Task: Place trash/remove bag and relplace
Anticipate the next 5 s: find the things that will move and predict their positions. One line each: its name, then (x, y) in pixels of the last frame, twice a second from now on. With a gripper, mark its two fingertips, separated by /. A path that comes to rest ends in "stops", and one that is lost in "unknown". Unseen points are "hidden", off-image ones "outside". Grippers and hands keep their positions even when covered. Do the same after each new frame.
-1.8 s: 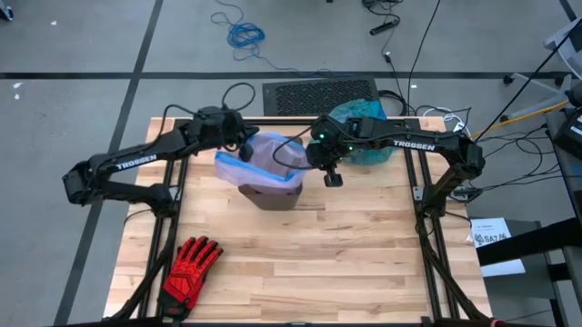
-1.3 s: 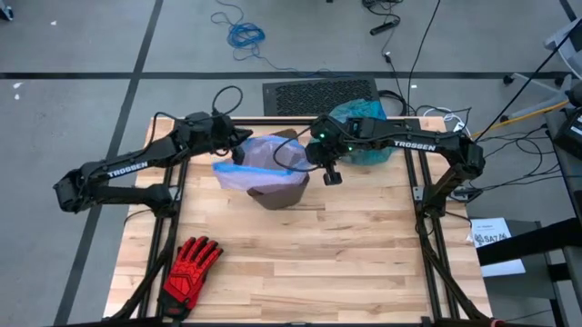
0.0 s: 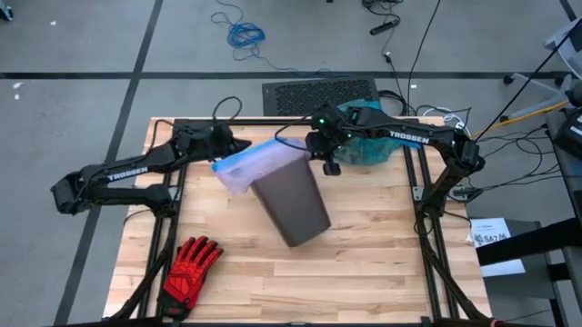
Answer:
lavender trash bag with blue drawstring: (263, 169) (263, 183) (266, 184) (265, 185) (264, 186) (261, 188) (258, 186) (258, 186) (260, 185) (258, 187) (255, 187)
dark brown trash bin: (289, 197) (293, 210) (293, 211) (293, 211) (292, 215) (290, 223) (287, 219) (287, 218) (287, 217) (287, 222) (281, 226)
robot's left gripper: (253, 145)/(253, 145) (253, 144)/(253, 144) (257, 153)/(257, 156) (259, 159)/(259, 161) stops
robot's right gripper: (310, 159)/(310, 159) (310, 161)/(309, 156) (307, 166)/(305, 155) (296, 166)/(293, 156) (295, 177)/(292, 171) (293, 187)/(292, 187) (289, 177)/(289, 177) (290, 172)/(290, 172) (297, 163)/(293, 156) (295, 177)/(291, 171) (293, 191)/(289, 187)

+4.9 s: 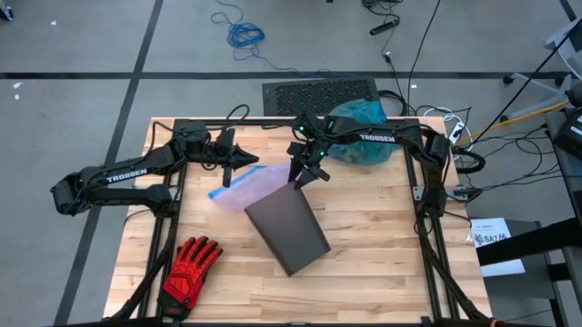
lavender trash bag with blue drawstring: (256, 188) (249, 182) (247, 178) (249, 174) (251, 170) (250, 170) (249, 170) (246, 170) (244, 172) (243, 174) (263, 140)
dark brown trash bin: (286, 226) (261, 227) (251, 227) (250, 225) (249, 223) (249, 223) (249, 223) (248, 224) (245, 229) (243, 236) (249, 200)
robot's left gripper: (258, 160)/(258, 160) (258, 160)/(258, 160) (259, 160)/(259, 160) (259, 158)/(259, 159) (248, 166)/(248, 166) (232, 170)/(232, 170) (245, 162)/(245, 162) (250, 153)/(250, 153) stops
robot's right gripper: (294, 189)/(289, 184) (288, 195)/(288, 195) (285, 189)/(285, 189) (292, 193)/(292, 193) (296, 195)/(296, 195) (290, 168)/(290, 168) (278, 187)/(277, 185) (277, 184)/(276, 176) (266, 196)/(264, 190) (266, 218)/(266, 216) (275, 203)/(275, 203)

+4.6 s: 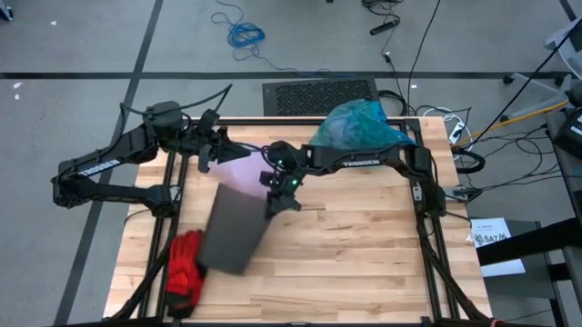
lavender trash bag with blue drawstring: (244, 173) (267, 132) (267, 143) (266, 143) (265, 143) (263, 143) (262, 143) (261, 144) (259, 143) (258, 144) (269, 168)
dark brown trash bin: (236, 228) (252, 193) (289, 183) (293, 190) (298, 197) (301, 203) stops
robot's left gripper: (250, 153)/(250, 153) (250, 150)/(250, 150) (250, 147)/(250, 147) (251, 141)/(251, 141) (251, 143)/(251, 143) (247, 127)/(247, 127) (238, 119)/(238, 119) (232, 114)/(232, 114) (231, 110)/(231, 110) (229, 108)/(229, 108) (218, 102)/(218, 102)
robot's right gripper: (265, 216)/(264, 215) (282, 204)/(282, 204) (308, 212)/(308, 212) (316, 227)/(316, 227) (309, 251)/(311, 239) (288, 167)/(297, 159) (284, 138)/(294, 133) (283, 126)/(294, 123) (259, 147)/(262, 146) (248, 114)/(248, 114) (312, 172)/(312, 172)

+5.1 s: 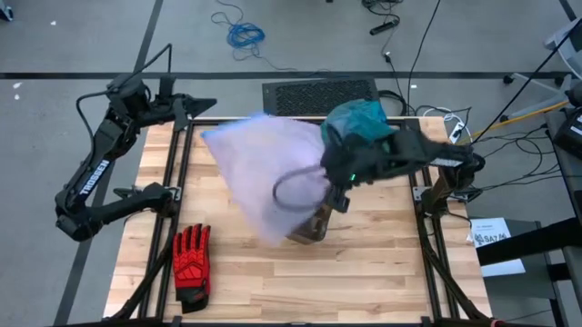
lavender trash bag with blue drawstring: (271, 173) (273, 188) (276, 197) (279, 197) (279, 199) (279, 200) (281, 199) (284, 196) (289, 192) (303, 183) (306, 185)
robot's left gripper: (218, 102)/(218, 102) (219, 101)/(219, 101) (218, 101)/(218, 101) (219, 104)/(219, 104) (219, 104)/(219, 104) (219, 104)/(219, 104) (215, 114)/(215, 114) (235, 136)/(235, 136) (251, 147)/(251, 147) (270, 143)/(270, 143) (290, 173)/(290, 173)
robot's right gripper: (325, 176)/(325, 176) (322, 181)/(322, 181) (328, 191)/(328, 190) (309, 186)/(314, 178) (310, 202)/(310, 202) (320, 190)/(320, 190) (333, 202)/(333, 202) (319, 187)/(319, 187) (334, 169)/(334, 169) (355, 170)/(355, 170) (346, 189)/(346, 189)

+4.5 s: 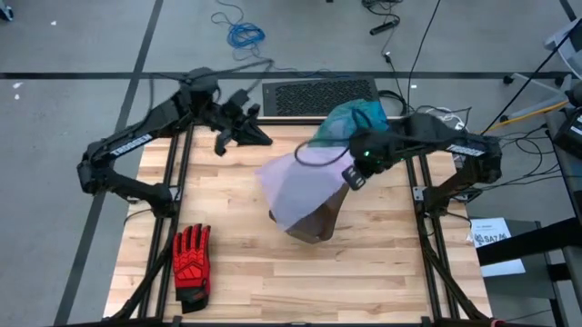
lavender trash bag with blue drawstring: (303, 183) (306, 185) (311, 187) (317, 189) (318, 190) (316, 189) (317, 190) (315, 188) (315, 185) (312, 170) (320, 141)
robot's left gripper: (270, 143)/(270, 143) (290, 173)/(290, 173) (289, 169)/(289, 169) (286, 158)/(286, 158) (278, 147)/(278, 147) (276, 143)/(276, 143) (273, 137)/(273, 137) (272, 137)/(272, 137) (272, 137)/(272, 137) (270, 132)/(270, 132) (260, 129)/(259, 129)
robot's right gripper: (355, 170)/(355, 170) (346, 189)/(346, 189) (332, 216)/(332, 216) (314, 219)/(319, 210) (344, 223)/(349, 211) (369, 233)/(379, 222) (367, 243)/(376, 234) (373, 237)/(383, 228) (359, 232)/(359, 232) (337, 195)/(337, 195) (331, 109)/(331, 109)

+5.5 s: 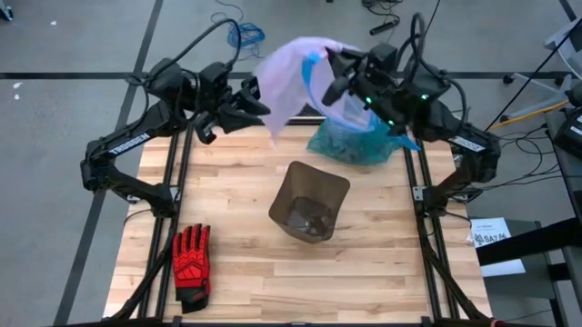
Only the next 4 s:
lavender trash bag with blue drawstring: (315, 89) (306, 80) (296, 71) (287, 62) (286, 57) (284, 59) (281, 70) (280, 92) (279, 109)
robot's left gripper: (268, 111)/(260, 119) (277, 98)/(274, 107) (277, 82)/(278, 91) (280, 79)/(282, 86) (275, 68)/(279, 75) (273, 60)/(277, 67) (276, 66)/(276, 67) (250, 53)/(250, 53) (262, 68)/(262, 68)
robot's right gripper: (327, 47)/(327, 47) (328, 25)/(328, 25) (315, 23)/(315, 23) (299, 26)/(299, 26) (295, 33)/(295, 33) (288, 41)/(288, 41) (280, 50)/(280, 50) (296, 60)/(296, 60) (321, 87)/(325, 81)

